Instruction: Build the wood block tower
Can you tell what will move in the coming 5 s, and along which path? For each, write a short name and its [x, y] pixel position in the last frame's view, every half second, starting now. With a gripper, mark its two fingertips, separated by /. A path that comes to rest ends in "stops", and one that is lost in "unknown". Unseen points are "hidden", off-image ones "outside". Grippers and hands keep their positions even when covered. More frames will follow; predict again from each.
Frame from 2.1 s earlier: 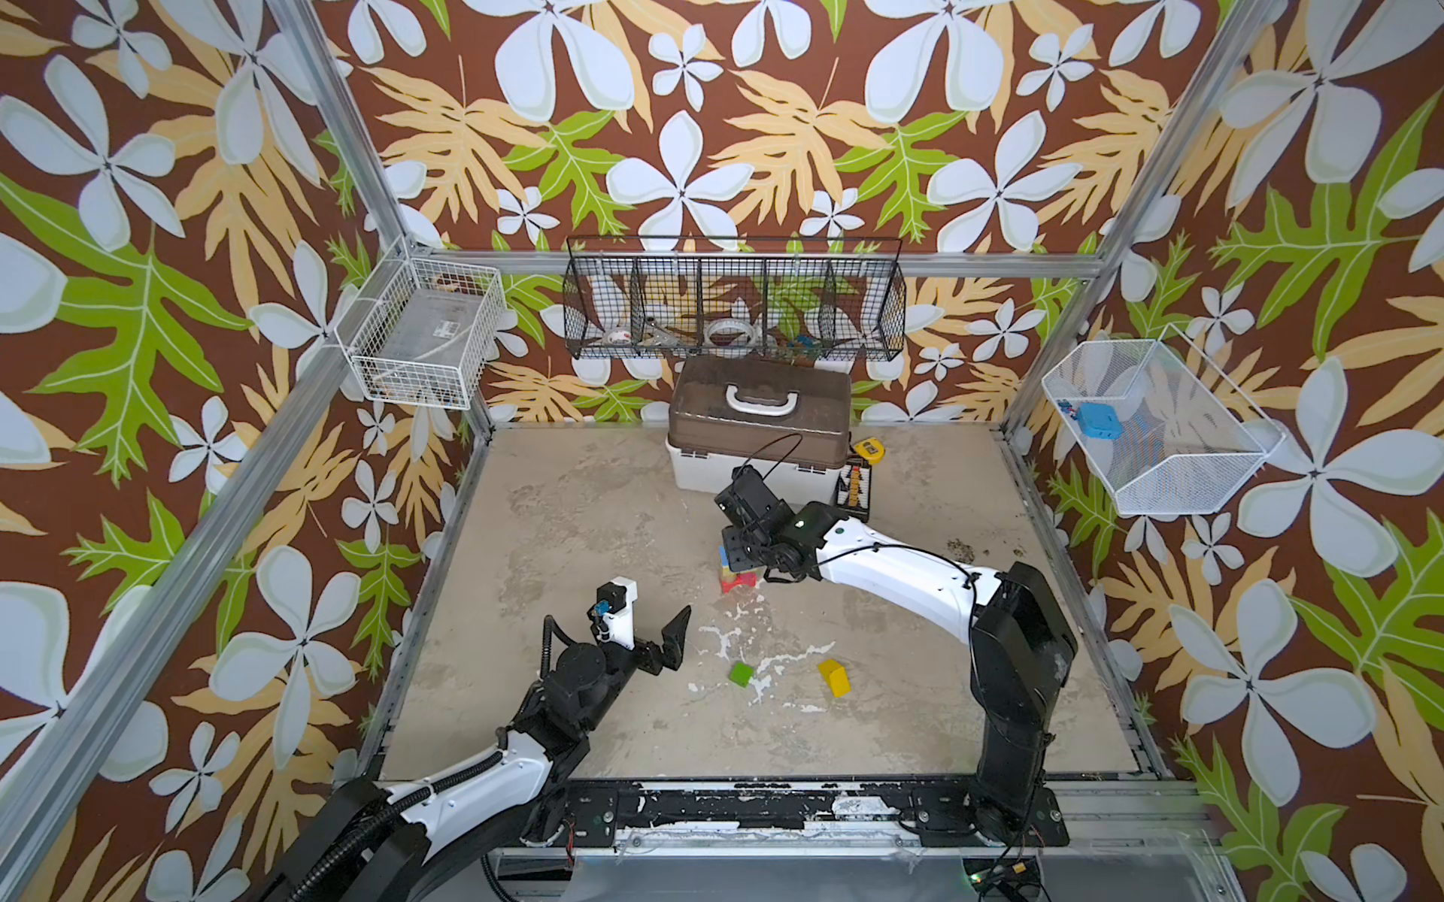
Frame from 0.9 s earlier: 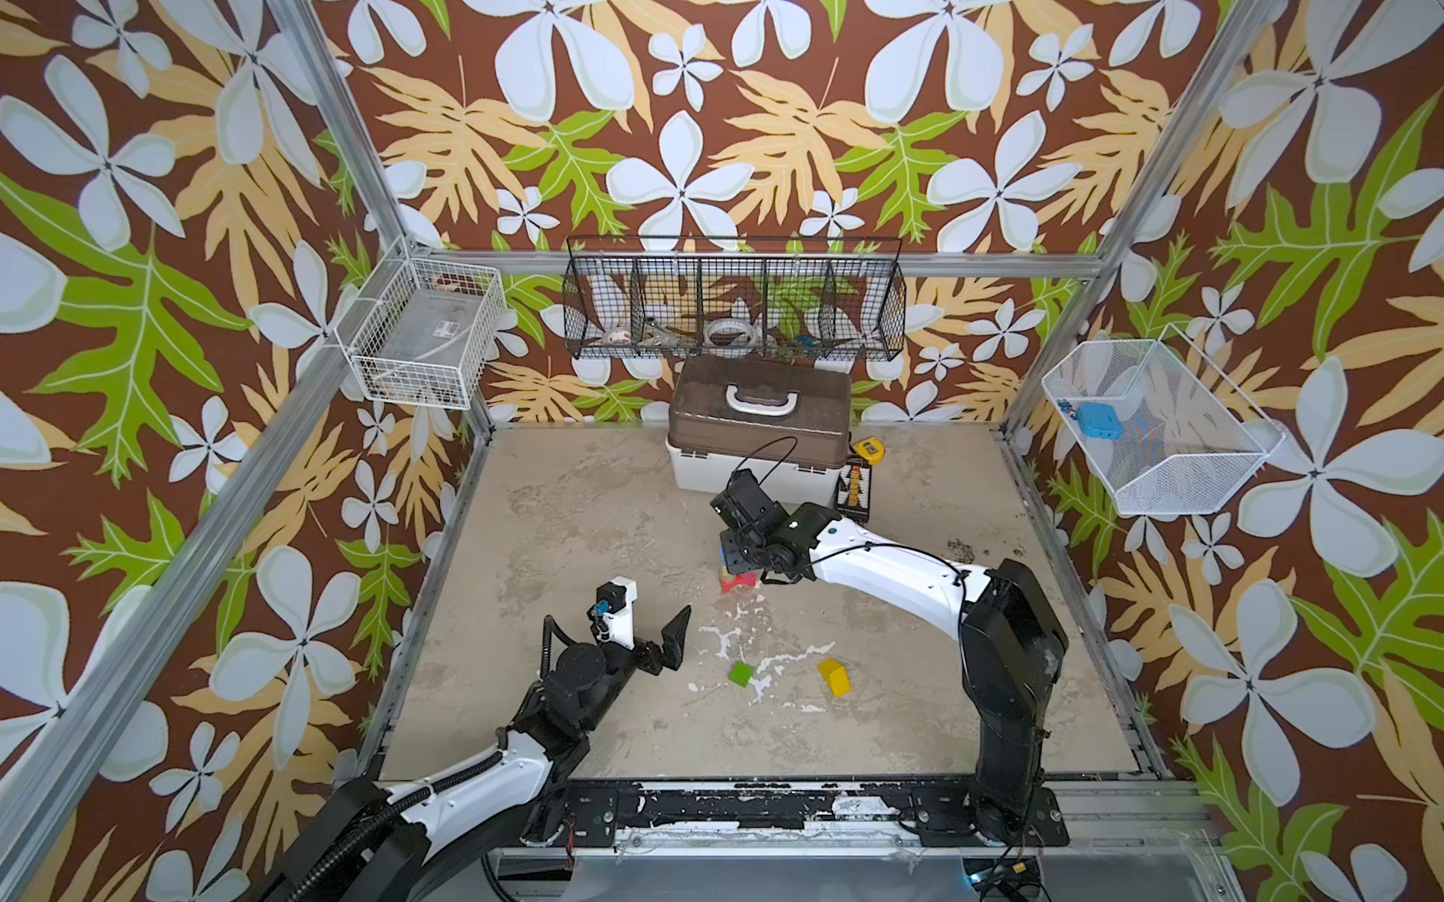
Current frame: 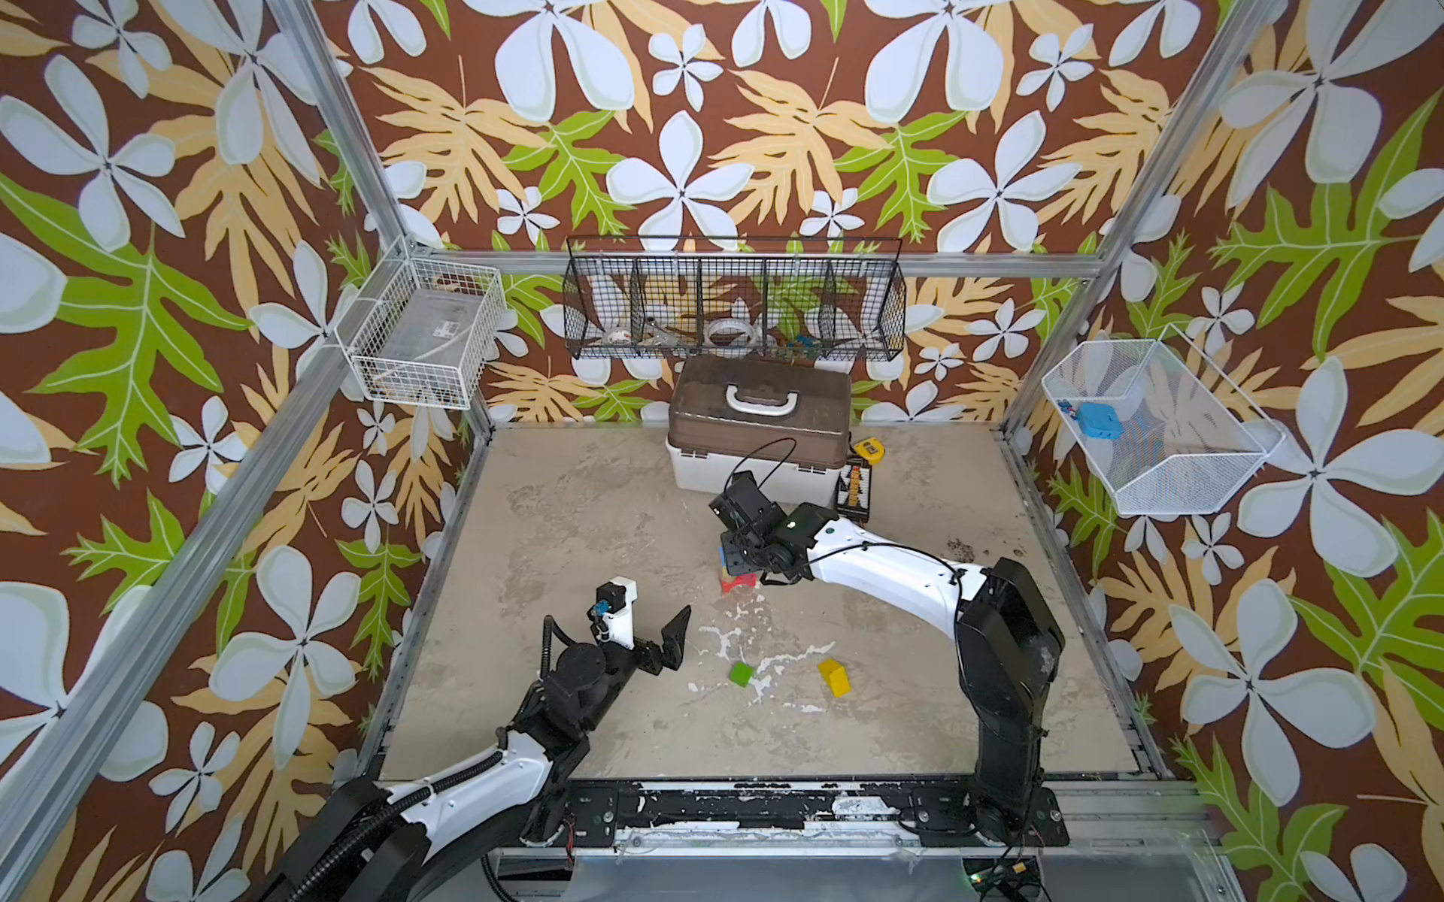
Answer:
green cube block: [740, 672] [740, 672] [740, 672] [740, 672] [740, 672] hidden hidden [740, 656] [727, 558] [722, 536] [715, 563]
robot's left gripper: [636, 591]/[688, 609] [632, 592]/[685, 607] [663, 615]/[707, 632] [696, 680]/[742, 707] [711, 672]/[754, 695] [730, 665]/[757, 680] [737, 668]/[753, 676] [734, 645]/[751, 653] [738, 534]/[756, 542] [704, 512]/[718, 524] [729, 545]/[734, 564]
robot's right gripper: [734, 550]/[754, 545] [735, 539]/[760, 534] [824, 536]/[859, 538] [902, 565]/[956, 583] [929, 570]/[981, 592] stops

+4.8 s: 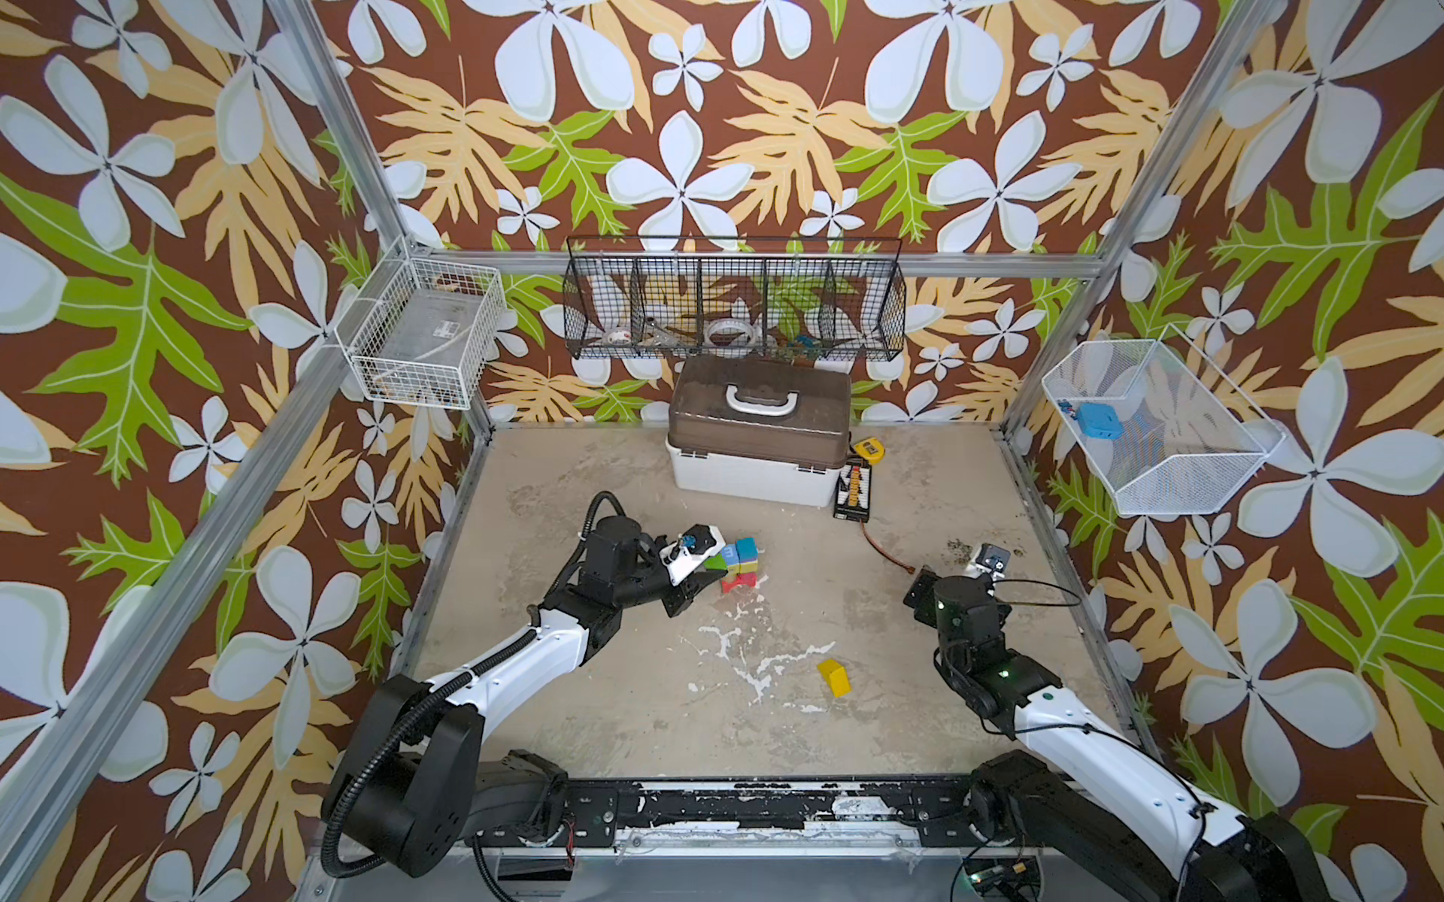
robot's left gripper: [717, 553]/[725, 571] [728, 550]/[732, 569] [729, 544]/[734, 562] [730, 541]/[736, 557] [730, 540]/[736, 556] [731, 540]/[736, 555] [731, 541]/[737, 556] [732, 542]/[738, 557] [734, 540]/[739, 556] [728, 525]/[745, 572] [710, 487]/[743, 530]

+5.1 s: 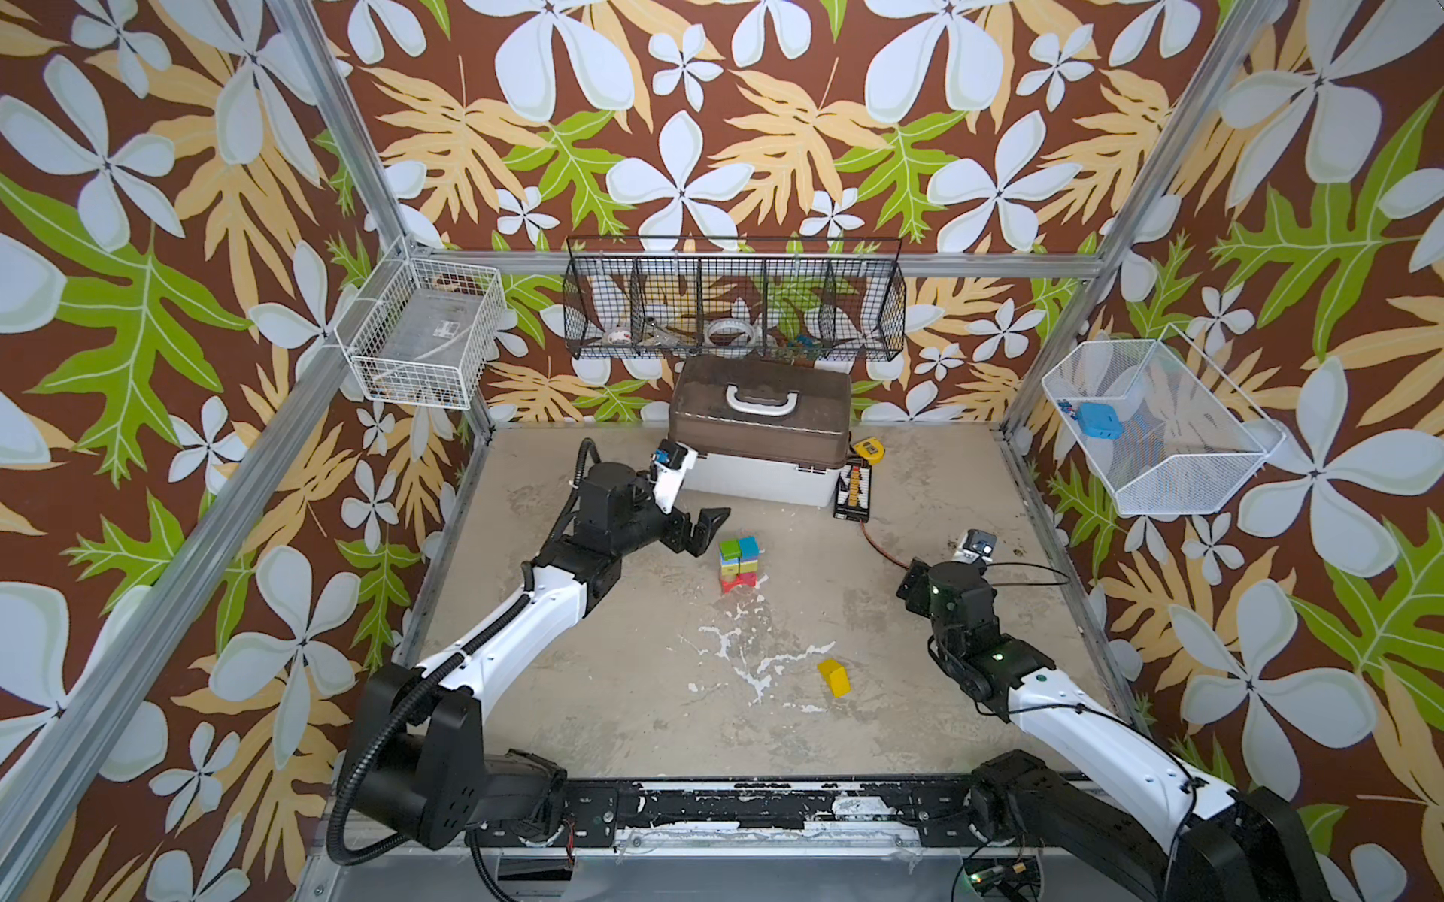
robot's left gripper: [683, 482]/[728, 511] [603, 563]/[654, 547] [633, 573]/[681, 557] [659, 568]/[705, 554] [666, 568]/[714, 555] [670, 567]/[717, 554] [671, 565]/[718, 552] [668, 562]/[716, 550] [628, 570]/[681, 562] [601, 601]/[655, 600] [590, 593]/[647, 587]
robot's right gripper: [913, 561]/[960, 578] [821, 528]/[864, 531] [780, 542]/[816, 540] [771, 547]/[807, 543] [764, 549]/[799, 544] [760, 548]/[795, 543] [759, 550]/[794, 544] [774, 546]/[811, 541] [823, 600]/[863, 601] [823, 664]/[863, 661] [818, 672]/[854, 667]

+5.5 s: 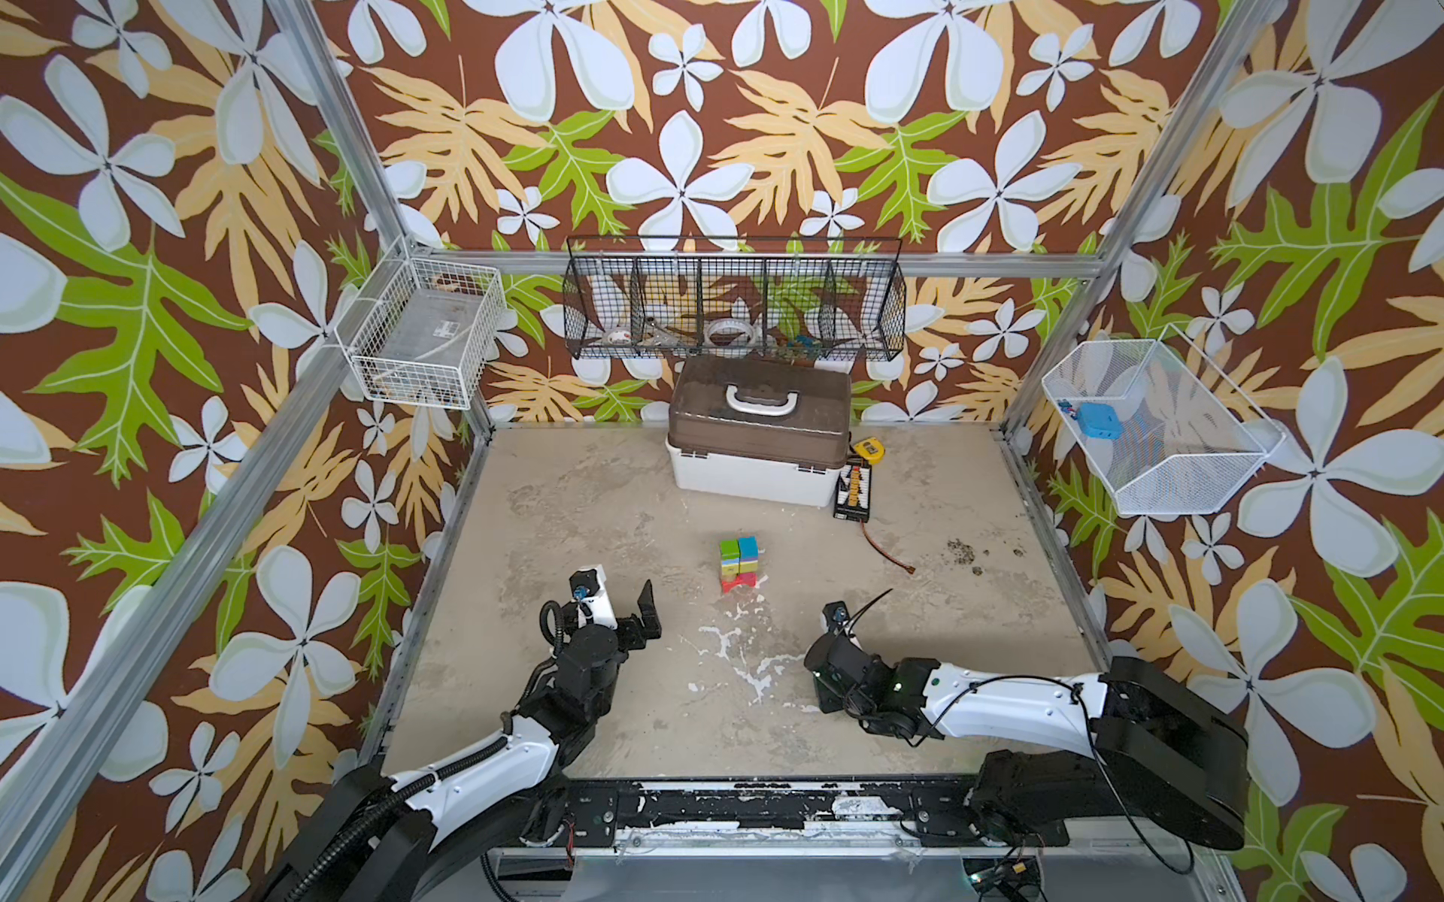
yellow triangular block: hidden hidden [797, 551] [770, 514] [751, 537] [740, 532] stops
robot's left gripper: [591, 589]/[649, 584] [592, 589]/[649, 584] [591, 591]/[649, 586] [593, 591]/[651, 586] [629, 587]/[682, 606] [645, 591]/[695, 617] stops
robot's right gripper: [818, 674]/[839, 669] [807, 653]/[820, 650] [777, 553]/[791, 545] [762, 542]/[768, 527] [749, 553]/[745, 538] [735, 544]/[731, 530] stops

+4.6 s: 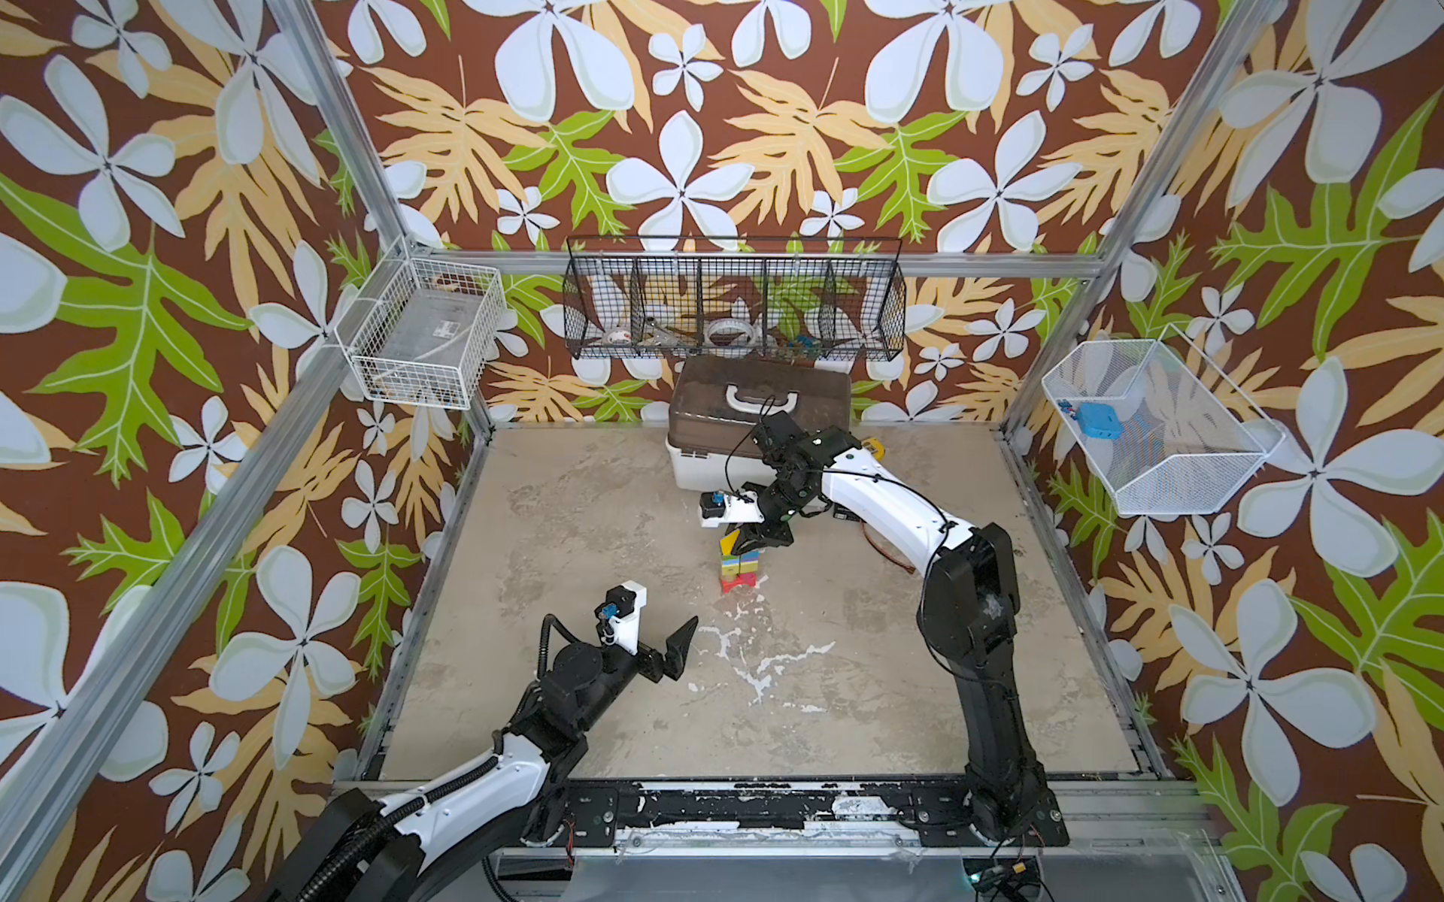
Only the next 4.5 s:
robot's left gripper: [645, 594]/[695, 619] [645, 594]/[695, 620] [645, 595]/[695, 620] [645, 595]/[695, 620] [645, 595]/[695, 620] [646, 595]/[696, 620] [636, 588]/[688, 610] [568, 570]/[630, 569] [518, 584]/[580, 566] [536, 553]/[596, 546]
robot's right gripper: [732, 552]/[729, 541] [731, 550]/[728, 539] [731, 551]/[728, 539] [731, 552]/[728, 536] [731, 552]/[727, 535] [734, 562]/[723, 511] [754, 558]/[756, 492] [930, 535]/[992, 528] [961, 561]/[1020, 576] [940, 549]/[997, 558]

